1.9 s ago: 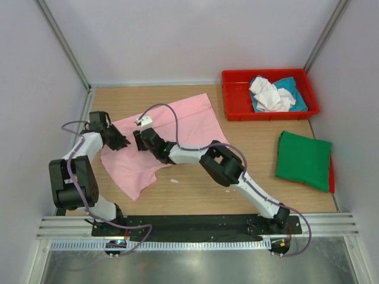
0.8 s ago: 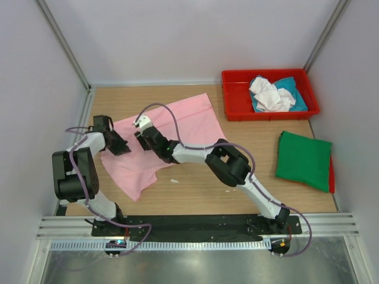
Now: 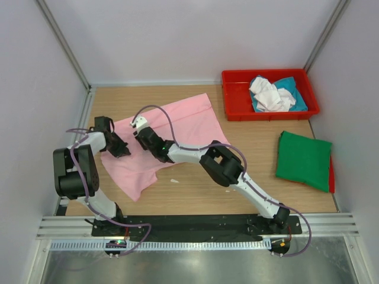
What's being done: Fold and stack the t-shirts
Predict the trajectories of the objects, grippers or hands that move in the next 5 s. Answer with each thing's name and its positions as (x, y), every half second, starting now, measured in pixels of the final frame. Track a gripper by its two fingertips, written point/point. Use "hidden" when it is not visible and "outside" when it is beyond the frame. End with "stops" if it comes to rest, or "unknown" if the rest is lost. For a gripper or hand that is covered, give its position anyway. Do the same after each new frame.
robot's left gripper: (130, 154)/(130, 154) (130, 154)/(130, 154) (130, 154)/(130, 154) (130, 154)/(130, 154) (130, 154)/(130, 154) (130, 154)/(130, 154) (129, 154)/(129, 154) (125, 110)/(127, 107) (138, 124)/(138, 124) (117, 129)/(117, 129) (110, 135)/(110, 135)
robot's right gripper: (141, 138)/(145, 135) (146, 136)/(147, 136) (153, 138)/(153, 138) (144, 140)/(148, 137) (143, 134)/(144, 133) (150, 136)/(151, 136) (148, 140)/(152, 136) (173, 101)/(181, 99) (190, 109)/(193, 109) (194, 117)/(196, 117) (197, 119)/(199, 119)

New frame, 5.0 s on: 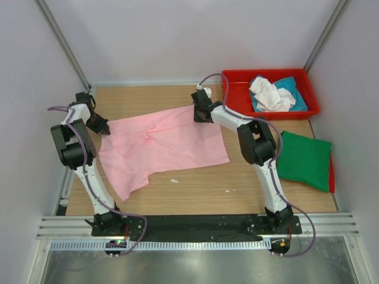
pink t-shirt: (161, 147) (153, 137) stops
robot's left gripper: (109, 134)/(109, 134) (104, 123)/(104, 123) (104, 125)/(109, 117) (102, 143)/(110, 129) (105, 190)/(113, 173) (106, 182)/(110, 168) (106, 187)/(110, 175) (107, 189)/(109, 180) (108, 185)/(108, 184) stops
robot's right gripper: (197, 119)/(199, 119) (195, 113)/(196, 113) (192, 107)/(195, 107) (195, 109)/(205, 108) (211, 143)/(223, 144) (214, 143)/(225, 145) (215, 141)/(226, 144) (214, 141)/(225, 143) (214, 142)/(225, 144) (218, 149)/(228, 154) (216, 155)/(225, 159)

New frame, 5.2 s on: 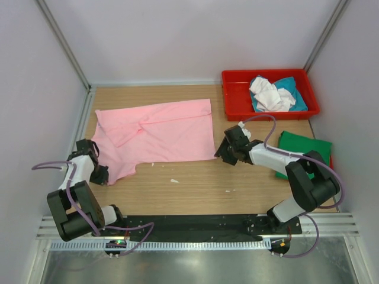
pink t-shirt: (152, 137) (152, 137) (153, 138) (152, 137) (153, 133) (153, 128) (153, 127) stops
robot's left gripper: (106, 183)/(106, 183) (106, 184)/(106, 184) (101, 179)/(101, 179) (95, 166)/(95, 166) (92, 145)/(92, 145) (93, 137)/(93, 137) (93, 130)/(93, 130) (99, 122)/(99, 122) (100, 116)/(100, 116) stops
robot's right gripper: (215, 155)/(223, 160) (216, 159)/(217, 160) (217, 160)/(217, 160) (215, 149)/(215, 149) (215, 144)/(215, 144) (216, 135)/(216, 135) (212, 129)/(212, 129) (213, 126)/(213, 126) (213, 127)/(213, 127) (214, 126)/(214, 126) (212, 122)/(212, 122)

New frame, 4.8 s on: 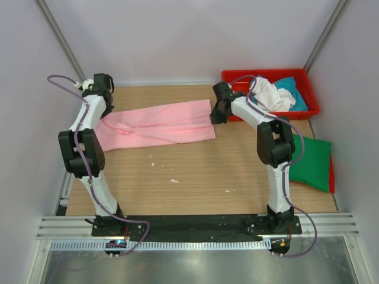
robot's left gripper: (102, 116)/(102, 116) (102, 115)/(102, 115) (104, 116)/(104, 116) (105, 114)/(105, 114) (107, 112)/(107, 112) (102, 119)/(116, 107) (117, 135)/(126, 119) (121, 131)/(128, 116) (125, 116)/(131, 102) (125, 104)/(133, 90) (121, 108)/(130, 93)
robot's right gripper: (213, 123)/(213, 123) (213, 123)/(213, 123) (212, 119)/(212, 119) (204, 115)/(216, 121) (199, 109)/(214, 115) (195, 107)/(210, 111) (193, 105)/(209, 105) (197, 106)/(214, 105) stops

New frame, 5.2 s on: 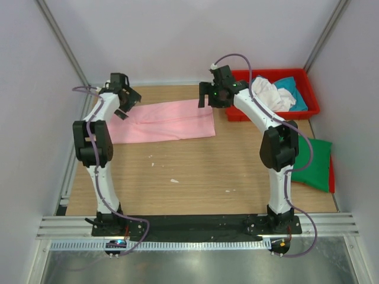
robot's left gripper: (129, 115)/(139, 101) (137, 118)/(147, 105) (137, 113)/(148, 100) (100, 127)/(106, 109) (95, 149)/(101, 135) (97, 145)/(100, 139) (97, 139)/(98, 138) (92, 144)/(97, 141) (83, 137)/(96, 128) (94, 124)/(103, 109) (108, 129)/(113, 113)
robot's right gripper: (199, 106)/(216, 106) (202, 109)/(219, 110) (202, 109)/(219, 110) (199, 112)/(215, 112) (199, 112)/(215, 113) (195, 123)/(208, 123) (195, 132)/(207, 131) (198, 135)/(210, 135) (198, 135)/(210, 134) (183, 117)/(198, 107) (187, 124)/(195, 109)

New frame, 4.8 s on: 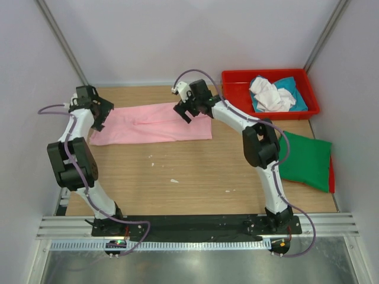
pink t-shirt: (152, 123) (152, 124) (156, 134) (161, 143) (172, 146) (177, 149) stops
robot's left gripper: (105, 125)/(112, 109) (112, 135)/(117, 120) (112, 124)/(121, 111) (130, 112)/(142, 102) (161, 107)/(173, 99) (165, 106)/(177, 98) (143, 96)/(157, 85) (138, 186)/(150, 175) (143, 203)/(151, 192) (146, 203)/(154, 193) (148, 202)/(154, 195)
robot's right gripper: (183, 117)/(194, 103) (186, 127)/(193, 112) (183, 152)/(191, 137) (170, 174)/(184, 162) (174, 186)/(190, 174) (188, 139)/(207, 136) (197, 137)/(215, 137) (210, 188)/(221, 191) (206, 197)/(215, 200) (204, 196)/(213, 199) (201, 195)/(208, 197)

